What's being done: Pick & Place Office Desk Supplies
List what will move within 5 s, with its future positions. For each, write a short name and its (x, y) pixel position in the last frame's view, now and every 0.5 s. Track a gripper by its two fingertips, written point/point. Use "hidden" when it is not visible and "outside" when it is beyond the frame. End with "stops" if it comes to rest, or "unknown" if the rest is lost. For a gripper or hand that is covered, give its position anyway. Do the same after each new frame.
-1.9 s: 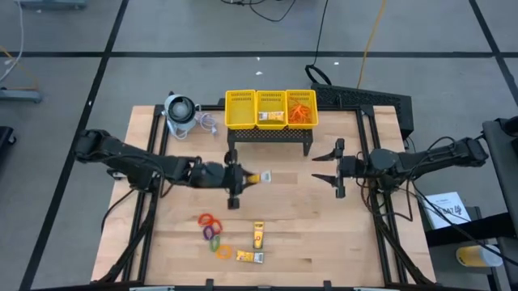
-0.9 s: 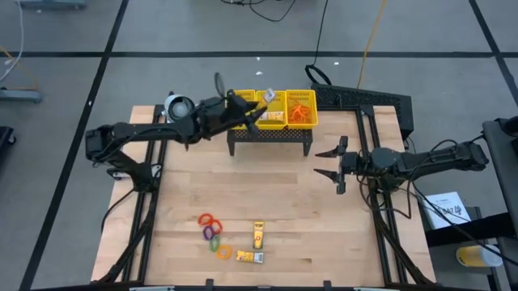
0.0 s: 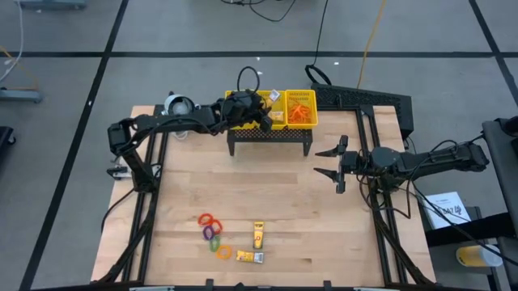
yellow and white packet: (250, 257) (250, 257) (250, 257) (250, 257) (250, 257) (250, 257) (250, 257) (250, 257) (250, 257) (253, 255) (257, 248)
robot's left gripper: (266, 104)/(270, 108) (266, 104)/(271, 108) (263, 100)/(272, 111) (246, 111)/(253, 125) (250, 162)/(250, 180) (242, 191)/(242, 207) (245, 222)/(242, 236) (251, 240)/(247, 256) (246, 247)/(243, 263) (248, 241)/(246, 254) (252, 246)/(251, 254)

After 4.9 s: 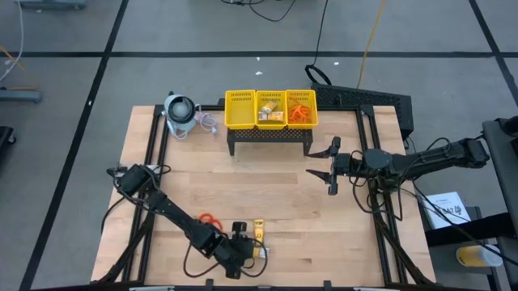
yellow and white packet: (257, 252) (260, 230) (264, 207) (272, 158) (271, 107) (272, 108) (272, 106) (274, 111) (274, 111) (276, 113) (277, 114)
robot's left gripper: (253, 247)/(252, 255) (253, 232)/(253, 240) (262, 203)/(261, 211) (270, 156)/(272, 164) (267, 110)/(271, 115) (269, 111)/(273, 115) (268, 109)/(272, 113) (271, 115)/(275, 120) (270, 114)/(275, 118) (270, 111)/(279, 118) (269, 107)/(277, 117)

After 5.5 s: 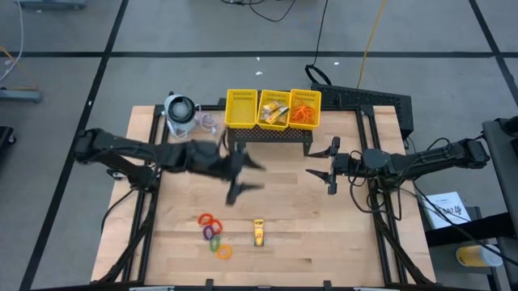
yellow printed packet: (259, 233) (259, 233) (259, 233) (259, 233) (267, 226) (274, 219) (274, 221) (276, 221) hidden hidden hidden
robot's left gripper: (267, 169)/(265, 186) (258, 229)/(251, 243) (263, 234)/(254, 246) (263, 223)/(255, 233) (267, 224)/(259, 234) (273, 208)/(269, 221) (273, 213)/(271, 227) (279, 216)/(277, 229) (249, 209)/(247, 222) (234, 208)/(243, 216) (228, 215)/(240, 220)

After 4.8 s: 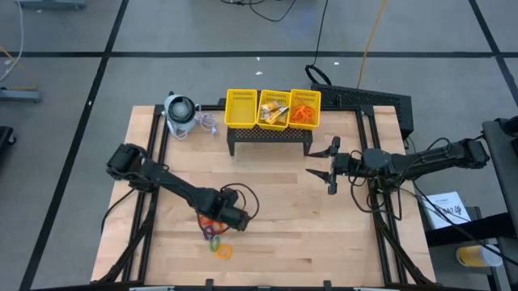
yellow printed packet: hidden hidden hidden hidden hidden hidden hidden hidden hidden (265, 135) (271, 111)
robot's left gripper: (225, 213)/(236, 218) (227, 213)/(239, 217) (217, 216)/(224, 226) (229, 216)/(240, 222) (231, 200)/(243, 203) (233, 192)/(245, 196) (236, 186)/(248, 189) (240, 187)/(245, 190) (250, 193)/(255, 197) (262, 151)/(264, 156) (265, 111)/(269, 114)

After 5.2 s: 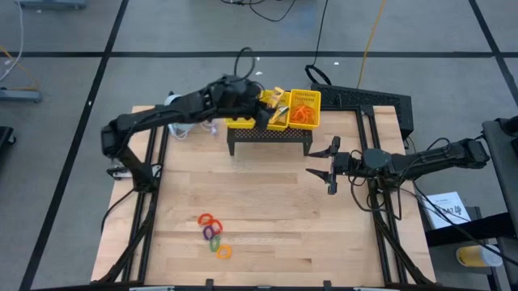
red ring: (206, 220) (206, 220) (206, 220) (206, 220) (206, 220) (206, 220) (207, 220) (208, 220) (208, 220) (205, 219) (211, 209)
robot's left gripper: (271, 105)/(275, 109) (268, 94)/(273, 98) (271, 95)/(278, 101) (263, 97)/(273, 106) (250, 124)/(256, 140) (237, 171)/(243, 190) (219, 210)/(222, 225) (217, 213)/(220, 228) (202, 208)/(205, 224) (200, 213)/(203, 227) (207, 197)/(212, 211)

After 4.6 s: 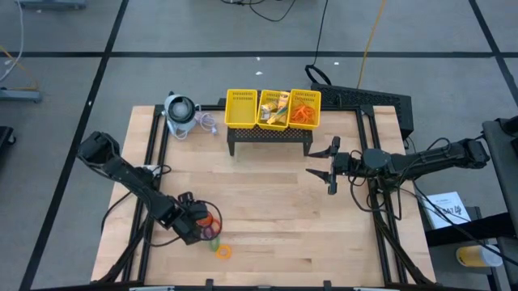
red ring: (205, 219) (212, 206) (215, 202) (213, 201) (214, 201) (214, 201) (214, 200) (214, 198) stops
robot's left gripper: (199, 212)/(202, 226) (209, 194)/(213, 208) (222, 189)/(226, 203) (218, 188)/(220, 202) (217, 193)/(215, 207) (215, 203)/(215, 218) (214, 200)/(216, 213) (214, 199)/(216, 213) (214, 201)/(216, 207) stops

